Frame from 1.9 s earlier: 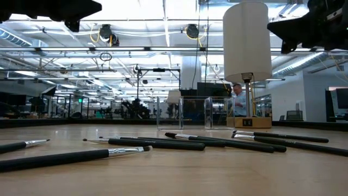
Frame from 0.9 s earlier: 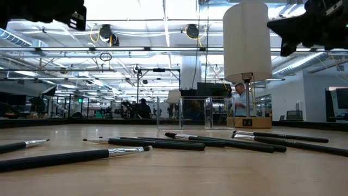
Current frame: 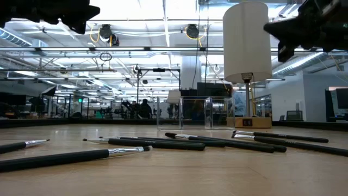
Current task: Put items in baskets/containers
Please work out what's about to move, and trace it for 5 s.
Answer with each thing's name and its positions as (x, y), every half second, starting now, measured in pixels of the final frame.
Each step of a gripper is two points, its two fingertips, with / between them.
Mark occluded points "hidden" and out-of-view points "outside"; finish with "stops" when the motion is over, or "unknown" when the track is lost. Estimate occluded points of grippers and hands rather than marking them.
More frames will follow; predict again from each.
small black makeup brush: (281, 136) (281, 136) (281, 136) (281, 136) (281, 136) (283, 136) (284, 136) (283, 136) (275, 126) (247, 91) (190, 27)
robot's left gripper: (101, 11)/(91, 2) (103, 5)/outside (104, 4)/outside (103, 5)/outside (103, 7)/outside (103, 8)/outside (103, 8)/outside (103, 8)/outside (103, 9)/outside (103, 10)/outside (106, 15)/(100, 4)
robot's right gripper: (260, 41)/(260, 41) (267, 31)/(267, 31) (260, 68)/(260, 68) (243, 103)/(246, 101) (236, 122)/(241, 120) (239, 139)/(246, 137) (252, 156)/(256, 152) (269, 163)/(269, 163) (248, 142)/(248, 142) (214, 96)/(214, 96) (175, 5)/(175, 5)

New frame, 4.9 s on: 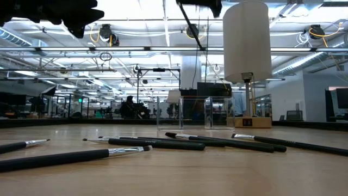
small black makeup brush: (190, 24) (189, 42) (189, 59) (188, 77) (189, 90) (189, 96) (191, 103) (192, 108) stops
robot's right gripper: (176, 11)/(176, 11) (179, 33)/(179, 33) (187, 50)/(187, 50) (182, 66)/(182, 66) (181, 83)/(181, 83) (182, 88)/(182, 88) (182, 90)/(182, 90) (181, 92)/(184, 95) (184, 70)/(186, 74) (215, 51)/(215, 51) (236, 63)/(236, 64)

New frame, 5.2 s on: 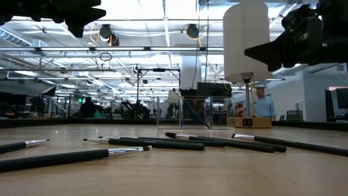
robot's left gripper: (107, 14)/(102, 3) (107, 20)/(102, 10) (106, 25)/(101, 16) (93, 49)/(88, 31) (101, 54)/(99, 36) (104, 54)/(95, 41) (103, 35)/(92, 20) (112, 33)/(105, 18) (115, 37)/(111, 22) (137, 22)/(137, 15) (139, 22)/(139, 15)
robot's right gripper: (241, 62)/(241, 62) (242, 46)/(242, 46) (253, 45)/(253, 45) (257, 36)/(257, 36) (255, 53)/(255, 53) (257, 55)/(257, 55) (257, 56)/(257, 56) (256, 55)/(256, 55) (256, 59)/(256, 59) (255, 68)/(255, 68) (254, 59)/(254, 60)

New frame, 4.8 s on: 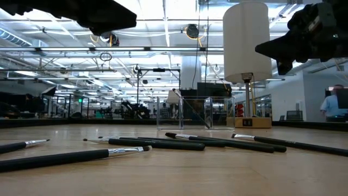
angled black makeup brush: (292, 144) (292, 144) (292, 144) (292, 144) (292, 144) (292, 144) (292, 144) (290, 142) (288, 139) (268, 102) (246, 72)
robot's left gripper: (138, 25)/(138, 19) (139, 19)/(140, 12) (138, 24)/(138, 17) (136, 25)/(136, 18) (134, 22)/(133, 13) (135, 22)/(134, 13) (135, 22)/(134, 13) (135, 22)/(134, 13) (134, 22)/(134, 13) (134, 21)/(133, 12) (134, 24)/(132, 16)
robot's right gripper: (254, 66)/(254, 66) (242, 52)/(242, 52) (228, 63)/(228, 63) (242, 94)/(240, 96) (230, 99)/(237, 106) (243, 143)/(249, 142) (260, 166)/(261, 159) (268, 167)/(267, 165) (262, 162)/(262, 162) (235, 113)/(235, 113) outside

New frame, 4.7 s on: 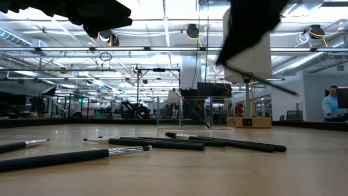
angled black makeup brush: (254, 77) (241, 68) (228, 59) (214, 51) (211, 71) (210, 92) (214, 101) (215, 103) (216, 105) stops
robot's left gripper: (134, 22)/(133, 13) (134, 25)/(132, 16) (136, 28)/(135, 20) (137, 31)/(137, 24) (137, 31)/(138, 24) (137, 31)/(137, 25) stops
robot's right gripper: (215, 75)/(215, 75) outside (219, 13)/(219, 13) (206, 39)/(206, 39) (197, 61)/(197, 61) (200, 86)/(200, 86) (200, 94)/(200, 94) (201, 95)/(201, 95) (200, 93)/(202, 95) (207, 59)/(208, 64) (232, 23)/(232, 23)

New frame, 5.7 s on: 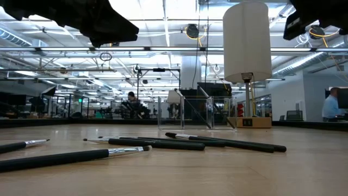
flat black makeup brush: (73, 157) (73, 157) (73, 157) (73, 157) (73, 157) (73, 157) (73, 157) (73, 157) (75, 157) (77, 160) (80, 156)
fine-tipped black makeup brush: (22, 145) (22, 145) (22, 145) (22, 145) (22, 145) (22, 145) (22, 145) (24, 146) (30, 147) (36, 144) (39, 141)
robot's left gripper: (139, 38)/(140, 31) (138, 41)/(140, 33) (132, 32)/(134, 16) (66, 45)/(70, 26) (106, 73)/(114, 49) (137, 105)/(149, 95) (115, 145)/(121, 146) (96, 191)/outside outside outside (130, 156)/(130, 156)
robot's right gripper: outside outside outside outside (273, 5)/(273, 5) (273, 11)/(273, 11) stops

